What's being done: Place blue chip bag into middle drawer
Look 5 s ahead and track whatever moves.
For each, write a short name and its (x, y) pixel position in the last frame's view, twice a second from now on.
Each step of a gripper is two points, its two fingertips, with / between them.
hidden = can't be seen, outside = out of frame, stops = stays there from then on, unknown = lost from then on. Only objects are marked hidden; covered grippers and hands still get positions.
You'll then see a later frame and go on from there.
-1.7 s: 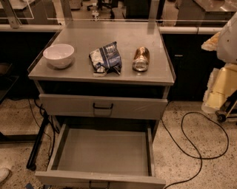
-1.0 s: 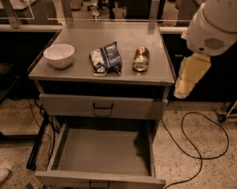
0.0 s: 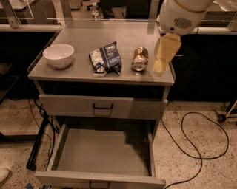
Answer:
robot gripper with yellow fingers: (157, 74)/(157, 54) (141, 60)/(140, 42) (132, 56)/(131, 40) (128, 58)/(126, 42) (124, 62)/(121, 46) (122, 65)/(118, 49) (122, 65)/(118, 49) (120, 68)/(117, 53) (119, 71)/(117, 56) (118, 70)/(117, 58) (117, 63)/(117, 57)

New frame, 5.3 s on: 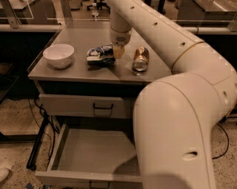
robot gripper with yellow fingers: (117, 58)/(117, 55) (120, 49)/(119, 46) (121, 42)/(121, 39) (122, 39)/(122, 36) (122, 39)/(122, 36) (122, 42)/(122, 37) (123, 51)/(122, 40) (118, 51)/(117, 39) (113, 52)/(111, 37) (108, 54)/(107, 39) (106, 58)/(105, 44)

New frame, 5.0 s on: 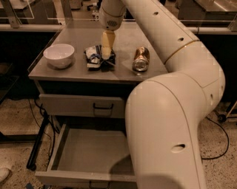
blue chip bag: (100, 56) (100, 56) (100, 56) (99, 57) (98, 56) (97, 55) (96, 53) (94, 51) (94, 47) (95, 42) (98, 41)
robot gripper with yellow fingers: (106, 58)/(105, 44) (106, 63)/(105, 48) (106, 68)/(105, 52) (106, 69)/(105, 54) (105, 67)/(105, 55) (105, 64)/(105, 55) (104, 58)/(104, 55) (104, 56)/(104, 52) (103, 52)/(103, 49) (105, 48)/(105, 45) (108, 48)/(108, 44)

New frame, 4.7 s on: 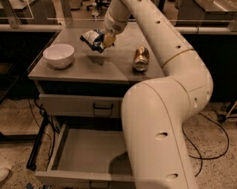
blue chip bag: (97, 41) (99, 42) (101, 43) (104, 41) (109, 49) (109, 50) (111, 69) (113, 87) (110, 104) (107, 123) (108, 131)
robot gripper with yellow fingers: (106, 47)/(106, 44) (109, 48)/(108, 45) (111, 49)/(111, 46) (115, 48)/(115, 45) (121, 57)/(121, 53) (121, 58)/(120, 54) (123, 76)/(122, 72) (125, 94)/(124, 90) (120, 111)/(120, 107) (116, 130)/(116, 126) (117, 138)/(116, 134)

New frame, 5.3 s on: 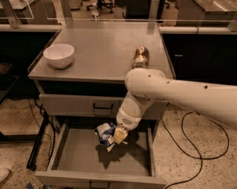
blue chip bag: (109, 135) (110, 142) (111, 150) (114, 157) (116, 159) (116, 155) (116, 154) (115, 156) (114, 158) stops
robot gripper with yellow fingers: (117, 143)/(117, 139) (116, 149)/(116, 146) (117, 158)/(117, 154) (118, 164)/(118, 161) (120, 166)/(119, 162) (119, 162)/(118, 158) (118, 160)/(118, 156) (117, 162)/(117, 159) (116, 164)/(116, 160) (116, 164)/(116, 160) (114, 165)/(115, 159)

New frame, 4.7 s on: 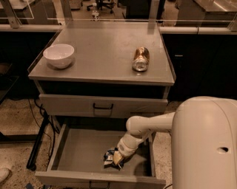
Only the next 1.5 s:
blue chip bag: (113, 158) (112, 159) (110, 160) (108, 162)
robot gripper with yellow fingers: (116, 164)/(116, 160) (113, 166)/(114, 159) (108, 166)/(111, 156) (104, 167)/(109, 154)

